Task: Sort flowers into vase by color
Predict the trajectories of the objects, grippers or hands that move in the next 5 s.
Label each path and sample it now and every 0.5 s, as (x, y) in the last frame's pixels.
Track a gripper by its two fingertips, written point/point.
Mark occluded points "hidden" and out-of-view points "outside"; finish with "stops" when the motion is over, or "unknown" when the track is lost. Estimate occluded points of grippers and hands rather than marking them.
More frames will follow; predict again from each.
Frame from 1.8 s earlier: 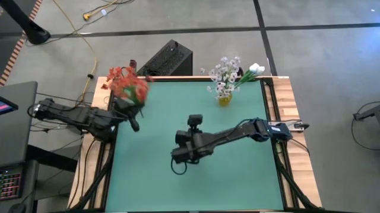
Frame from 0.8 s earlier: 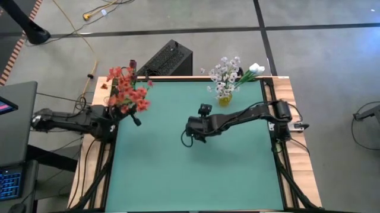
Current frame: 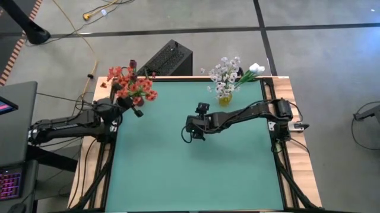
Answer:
orange-red flower bunch: (134, 94) (135, 92) (134, 89) (134, 88) (133, 88) (132, 87) (132, 87) (131, 86) (129, 86) stops
robot's left gripper: (142, 90)/(142, 90) (141, 88)/(141, 88) (140, 87)/(140, 87) (140, 88)/(140, 88) (141, 88)/(141, 88) (140, 89)/(140, 89) (139, 90)/(139, 90) (138, 91)/(138, 91) (136, 90)/(137, 91) stops
robot's right gripper: (193, 122)/(195, 112) (192, 123)/(195, 113) (192, 124)/(194, 114) (188, 126)/(190, 116) (177, 126)/(180, 115) (160, 116)/(163, 106) (142, 110)/(147, 101) (142, 104)/(147, 95) (142, 105)/(148, 96) stops

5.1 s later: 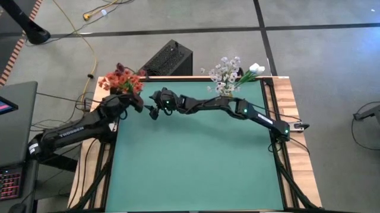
orange-red flower bunch: (126, 86) (134, 85) stops
robot's left gripper: (135, 88)/(140, 92) (139, 89)/(144, 94) (136, 88)/(141, 93) (130, 87)/(135, 92) (125, 83)/(130, 89) (115, 83)/(120, 89) (123, 87)/(123, 95) (145, 103)/(143, 111) (154, 122)/(151, 131) (159, 128)/(157, 136) (158, 130)/(157, 137)
robot's right gripper: (145, 105)/(150, 97) (145, 104)/(150, 95) (145, 104)/(150, 96) (145, 105)/(150, 96) (146, 106)/(151, 97) (146, 106)/(150, 97) (152, 110)/(156, 101) (175, 115)/(180, 103) (199, 122)/(205, 111) (213, 125)/(217, 116) (218, 129)/(218, 128)

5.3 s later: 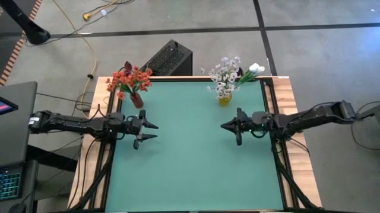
robot's left gripper: (158, 129)/(157, 136) (157, 125)/(156, 133) (152, 123)/(152, 130) (150, 124)/(149, 131) (148, 125)/(148, 132) (148, 121)/(148, 127) stops
robot's right gripper: (220, 126)/(220, 125) (230, 124)/(230, 123) (236, 121)/(236, 121) (237, 119)/(237, 119) stops

